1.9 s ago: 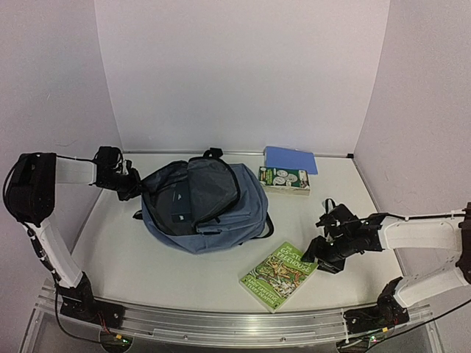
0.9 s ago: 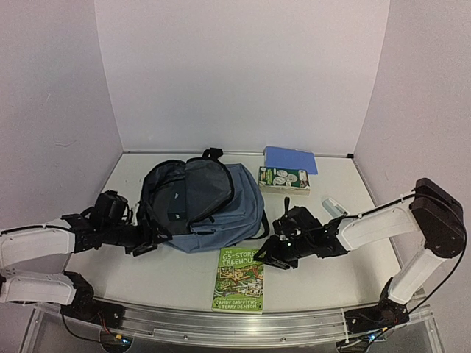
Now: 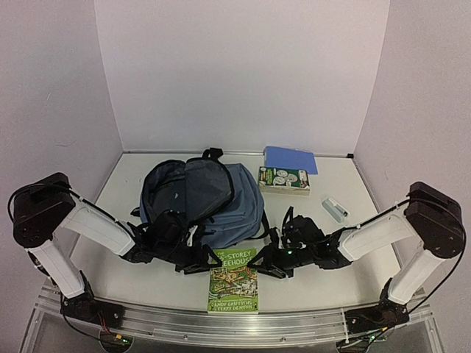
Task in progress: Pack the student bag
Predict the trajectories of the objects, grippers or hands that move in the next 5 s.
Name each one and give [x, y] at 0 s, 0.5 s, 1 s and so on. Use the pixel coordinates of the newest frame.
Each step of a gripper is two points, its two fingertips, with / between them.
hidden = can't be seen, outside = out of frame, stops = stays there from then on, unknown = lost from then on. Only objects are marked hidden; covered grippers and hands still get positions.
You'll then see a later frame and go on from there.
light green Treehouse book: [233, 280] [233, 279] [232, 278] [230, 276] [230, 274] [225, 282] [220, 291] [220, 273] [191, 220] [159, 185] [155, 185]
robot's left gripper: [210, 268]/[221, 264] [214, 267]/[223, 264] [214, 267]/[223, 264] [193, 249]/[214, 245] [193, 247]/[210, 257] [195, 255]/[209, 266] [206, 258]/[211, 263] [207, 250]/[209, 251] [168, 199]/[171, 198] [133, 178]/[134, 175] [127, 176]/[129, 173]
robot's right gripper: [249, 265]/[257, 270] [249, 266]/[257, 271] [243, 267]/[247, 270] [243, 260]/[245, 261] [234, 258]/[236, 258] [230, 266]/[231, 266] [225, 274]/[226, 273] [231, 250]/[240, 248] [240, 191]/[262, 196] [221, 187]/[238, 191] [220, 191]/[228, 195]

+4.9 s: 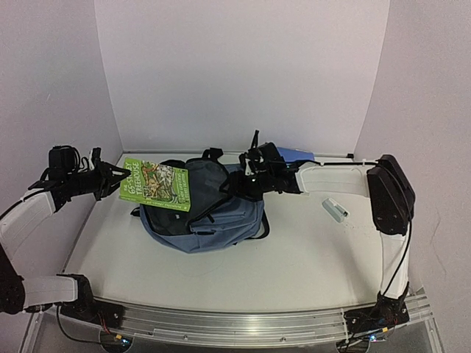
blue-grey backpack: [203, 204] [204, 204] [211, 207] [211, 211] [211, 213] [211, 213] [211, 214] [211, 214] [212, 214] [214, 215] [216, 215]
light green Treehouse book: [155, 185] [155, 187] [164, 190] [190, 195] [201, 202] [206, 208] [206, 209] [206, 209] [208, 208] [212, 206] [217, 205]
robot's left gripper: [127, 177]/[129, 173] [126, 181]/[128, 177] [131, 184]/[133, 180] [163, 188]/[165, 184] [186, 192]/[189, 187] [175, 204]/[187, 195] [193, 206]/[201, 201] [176, 205]/[192, 199] [175, 215]/[189, 209] [188, 210]/[199, 205] [191, 210]/[203, 205]
robot's right gripper: [221, 190]/[235, 195] [221, 184]/[221, 184] [212, 169]/[213, 169] [195, 172]/[196, 172] [194, 173]/[195, 173] [197, 176]/[197, 176] [200, 179]/[201, 179] [203, 178]/[204, 178] [203, 179]/[204, 179] [216, 180]/[217, 180] [252, 200]/[253, 200]

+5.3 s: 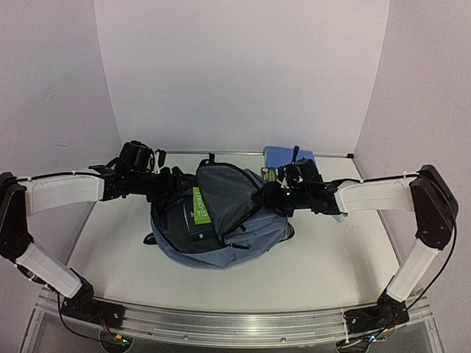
thick dark green book: [286, 181] [286, 181] [286, 181] [285, 179] [285, 179] [285, 176] [301, 153] [253, 134] [225, 154] [205, 170] [169, 171]
robot's left gripper: [174, 193]/[191, 184] [146, 204]/[168, 191] [149, 212]/[166, 203] [152, 213]/[164, 206] [152, 215]/[163, 208] [148, 218]/[163, 210] [134, 202]/[155, 192] [159, 159]/[175, 155] [204, 169]/[208, 167] [206, 173]/[207, 172] [162, 173]/[165, 170]
robot's right gripper: [254, 197]/[266, 204] [298, 168]/[314, 182] [309, 182]/[320, 192] [304, 182]/[313, 190] [304, 181]/[309, 187] [305, 181]/[305, 182] [316, 133]/[317, 135] [277, 120]/[277, 121] [249, 142]/[249, 142] [244, 142]/[248, 145] [254, 153]/[276, 156]

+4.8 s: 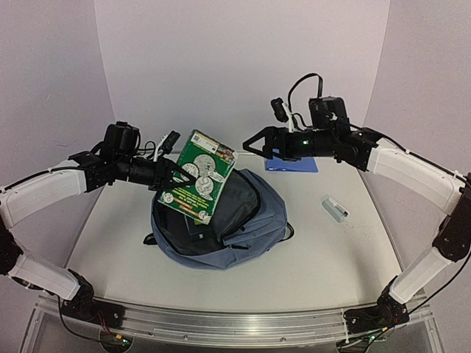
blue-grey backpack: [218, 215] [218, 215] [218, 215] [218, 215] [220, 212] [222, 210] [224, 209] [226, 209] [228, 208] stops
thick dark green book: [199, 177] [158, 177] [155, 190] [158, 194] [171, 201] [181, 202] [193, 199] [208, 196] [217, 196] stops
robot's left gripper: [192, 181]/[194, 180] [153, 182]/[155, 179] [150, 193]/[152, 190] [154, 196]/[156, 193] [168, 205]/[170, 201] [181, 201]/[183, 197] [185, 207]/[187, 204] [208, 199]/[210, 196] [216, 203]/[220, 197] [199, 206]/[211, 198] [206, 205]/[211, 202]
robot's right gripper: [245, 146]/[263, 149] [252, 176]/[270, 178] [249, 198]/[260, 200] [248, 193]/[248, 193] [243, 166]/[243, 166] [239, 163]/[240, 164] [237, 160]/[237, 160] [227, 160]/[228, 160] [219, 162]/[220, 162] stops

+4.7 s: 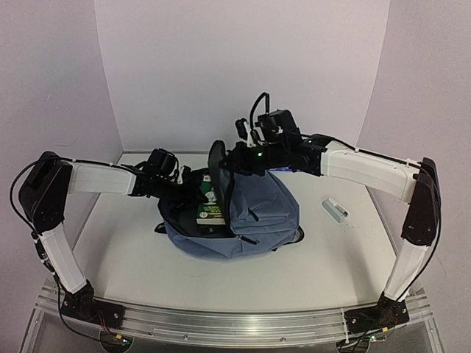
blue-grey backpack: [229, 209] [233, 208] [237, 208] [241, 208] [241, 208] [241, 209] [240, 208] [240, 208] [198, 210] [186, 211] [185, 211]
thick dark green book: [216, 199] [222, 200] [227, 200] [232, 200] [232, 200] [232, 200] [232, 200] [232, 200] [184, 201] [171, 201] [171, 201]
robot's left gripper: [200, 206]/[207, 201] [215, 205]/[220, 201] [194, 197]/[211, 189] [161, 207]/[183, 197] [178, 206]/[179, 205] [136, 188]/[138, 187] [156, 196]/[170, 184] [173, 199]/[174, 199] [125, 192]/[126, 191] [117, 198]/[130, 185] [114, 198]/[129, 183]
robot's right gripper: [222, 165]/[223, 165] [222, 165]/[223, 165] [242, 164]/[242, 164] [279, 182]/[280, 182] [280, 181]/[292, 187] [294, 160]/[307, 170] [293, 159]/[304, 171] [296, 163]/[307, 175] [291, 163]/[299, 176] [285, 165]/[289, 177] [283, 164]/[286, 174]

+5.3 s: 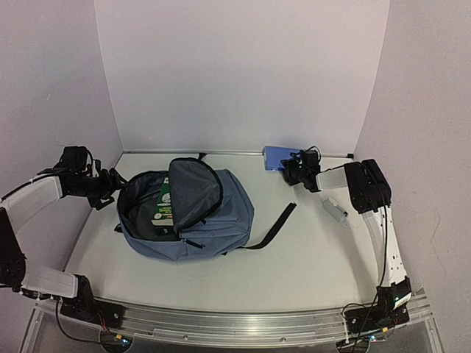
blue folder: [290, 160] [291, 161] [302, 141] [301, 110] [269, 108] [239, 116] [224, 124] [187, 136] [136, 152] [133, 170] [133, 175]
robot's left gripper: [113, 199]/[128, 184] [112, 199]/[128, 184] [108, 192]/[125, 174] [147, 157]/[162, 142] [202, 136]/[210, 120] [208, 132]/[214, 116] [209, 129]/[210, 127] [168, 133]/[169, 131] [115, 156]/[115, 154] [115, 172]/[116, 170] [115, 174]/[115, 172]
robot's right gripper: [283, 162]/[285, 171] [284, 160]/[284, 161] [295, 146]/[295, 147] [302, 110]/[302, 111] [262, 117]/[262, 117] [231, 127]/[231, 128] [228, 143]/[230, 147] [246, 136]/[261, 153] [213, 183]/[230, 191] [209, 188]/[219, 193] [206, 191]/[218, 197]

